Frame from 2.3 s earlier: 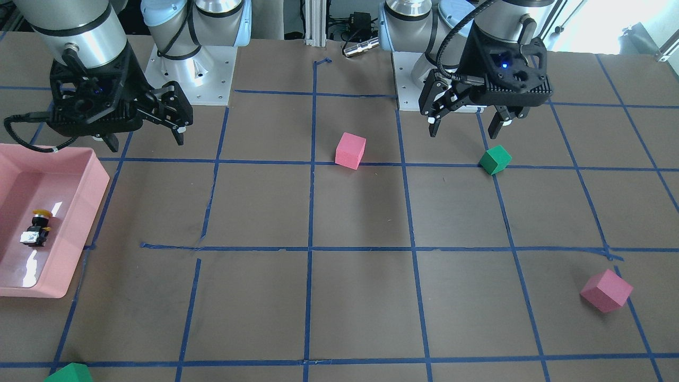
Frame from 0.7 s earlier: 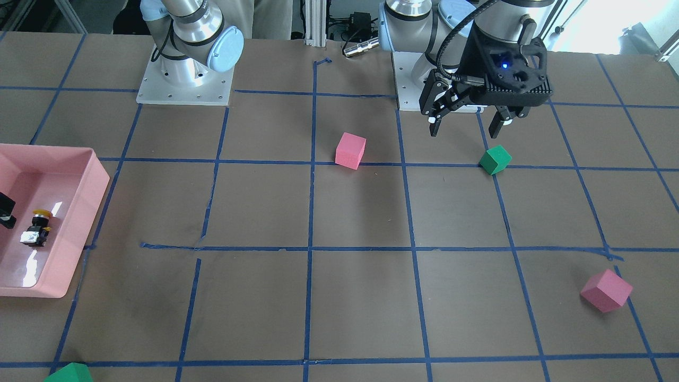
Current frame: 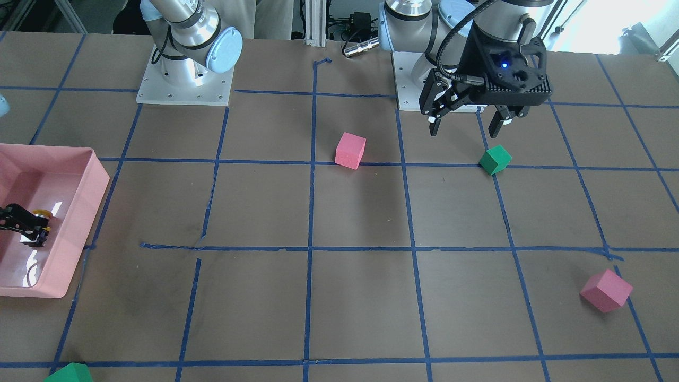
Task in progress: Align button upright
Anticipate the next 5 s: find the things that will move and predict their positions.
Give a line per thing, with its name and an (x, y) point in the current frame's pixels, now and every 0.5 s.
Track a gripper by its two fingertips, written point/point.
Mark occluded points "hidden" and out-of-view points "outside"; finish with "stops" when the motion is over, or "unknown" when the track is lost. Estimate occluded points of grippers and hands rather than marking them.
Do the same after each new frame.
yellow-capped black push button: (36, 228) (36, 228) (36, 228) (36, 228) (36, 228) (35, 229) (33, 228) (25, 224) (18, 220) (9, 217) (0, 221)
robot's right gripper: (34, 237)/outside (43, 239)/(2, 239) (42, 241)/(2, 241) (43, 242)/(2, 242) (42, 240)/(1, 242) (49, 234)/(9, 236) (51, 232)/(12, 234) (39, 228)/(21, 228) (33, 223)/(15, 224) (12, 221)/outside (9, 231)/outside

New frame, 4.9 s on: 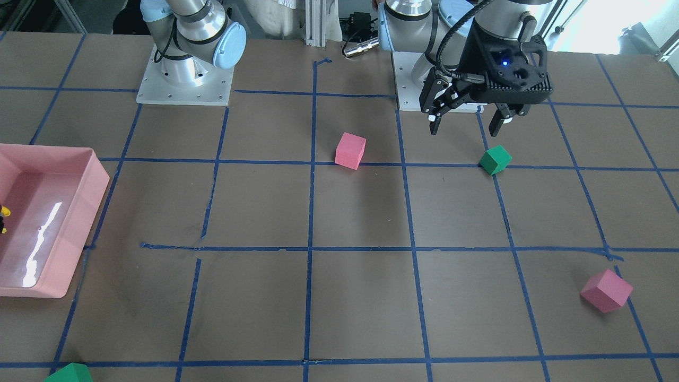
yellow-capped black push button: (0, 221) hidden hidden hidden hidden hidden hidden hidden (320, 241) stops
robot's left gripper: (488, 133)/(435, 132) (488, 133)/(435, 132) (488, 133)/(435, 131) (488, 133)/(435, 132) (488, 133)/(434, 132) (488, 133)/(434, 132) (488, 133)/(434, 132) (488, 133)/(435, 132) (490, 133)/(436, 132) (491, 134)/(436, 132) (467, 146)/(413, 145)
robot's right gripper: (1, 229)/outside (119, 238)/(95, 242) (251, 232)/(232, 237) (306, 249)/(289, 253) (331, 249)/(315, 253) (333, 247)/(317, 251) (329, 243)/(314, 247) (329, 240)/(313, 244) (333, 236)/(309, 242) (323, 223)/(282, 234) (222, 184)/(171, 195)

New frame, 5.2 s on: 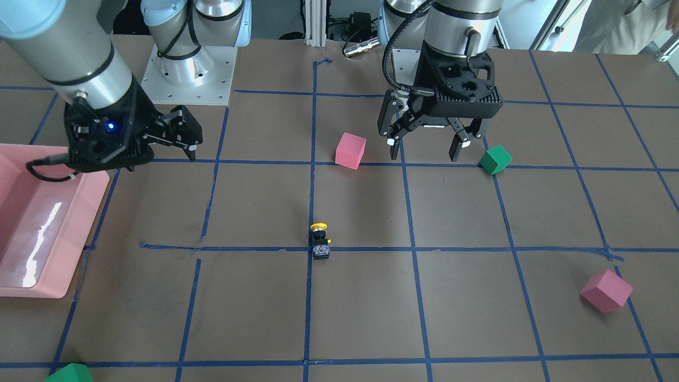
robot's left gripper: (449, 157)/(396, 156) (409, 174)/(361, 176) (373, 193)/(330, 197) (359, 208)/(320, 209) (343, 220)/(308, 221) (335, 229)/(301, 232) (336, 234)/(307, 237) (333, 237)/(311, 239) (327, 236)/(313, 237) (327, 235)/(314, 236) (335, 230)/(322, 232)
robot's right gripper: (193, 157)/(138, 166) (186, 128)/(129, 136) (202, 131)/(145, 137) (199, 137)/(142, 143) stops

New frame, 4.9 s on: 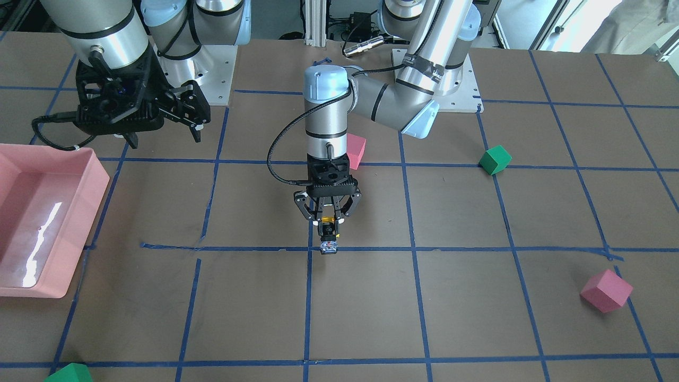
yellow-capped black push button: (329, 236) (330, 225) (325, 226) (314, 233) (309, 237) stops
robot's left gripper: (334, 232)/(321, 233) (335, 214)/(322, 217) (327, 211)/(317, 218) (319, 229)/(310, 239) (311, 232)/(303, 242) (316, 229)/(307, 239) (330, 218)/(305, 246) (353, 187)/(323, 213) (407, 135)/(364, 144) (459, 115)/(405, 113) (493, 129)/(438, 125)

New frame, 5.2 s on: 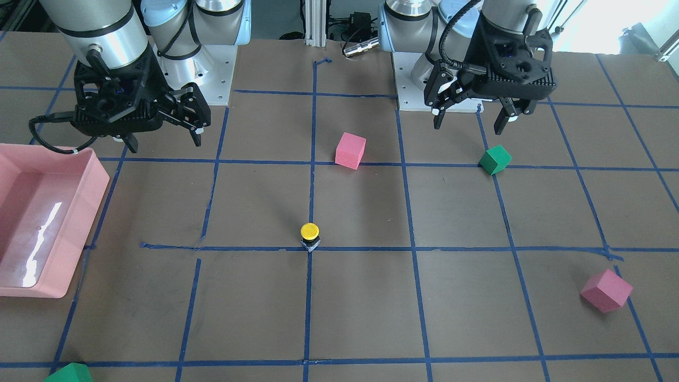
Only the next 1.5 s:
robot's left gripper: (493, 131)/(438, 127) (478, 137)/(426, 130) stops

